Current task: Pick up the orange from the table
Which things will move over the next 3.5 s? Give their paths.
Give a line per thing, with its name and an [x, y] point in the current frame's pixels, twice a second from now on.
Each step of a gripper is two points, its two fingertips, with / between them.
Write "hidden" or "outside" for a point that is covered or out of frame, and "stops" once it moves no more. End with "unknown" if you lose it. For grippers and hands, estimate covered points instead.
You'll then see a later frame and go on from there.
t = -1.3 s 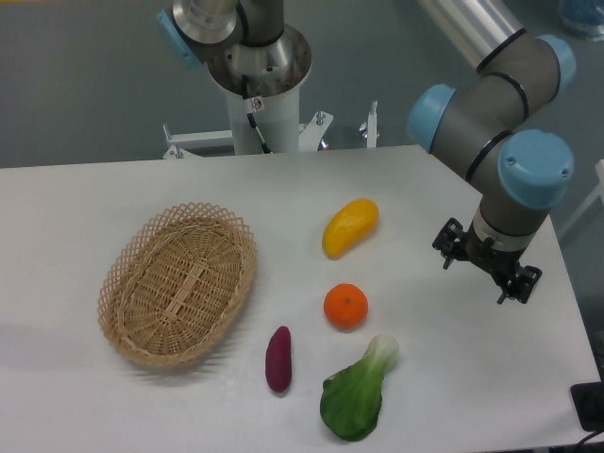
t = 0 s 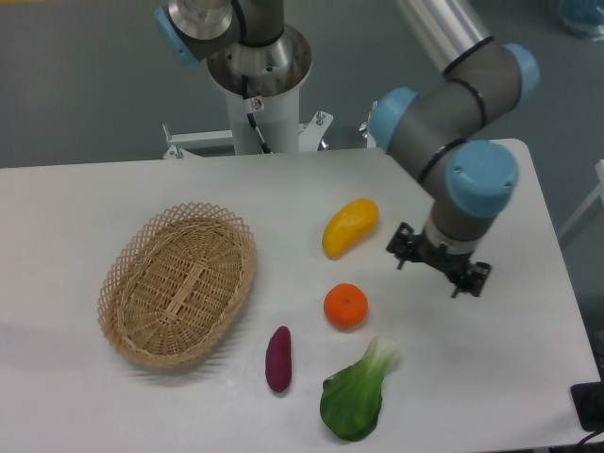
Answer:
orange: [345, 306] [345, 306] [345, 306] [345, 306] [349, 307] [367, 306] [385, 305] [399, 304]
gripper: [454, 291]/[404, 265] [405, 303]/[358, 280] [378, 308]/[334, 283] [369, 313]/[326, 289] [365, 320]/[324, 297] [367, 316]/[334, 299] [387, 312]/[352, 293] [429, 315]/[388, 295]

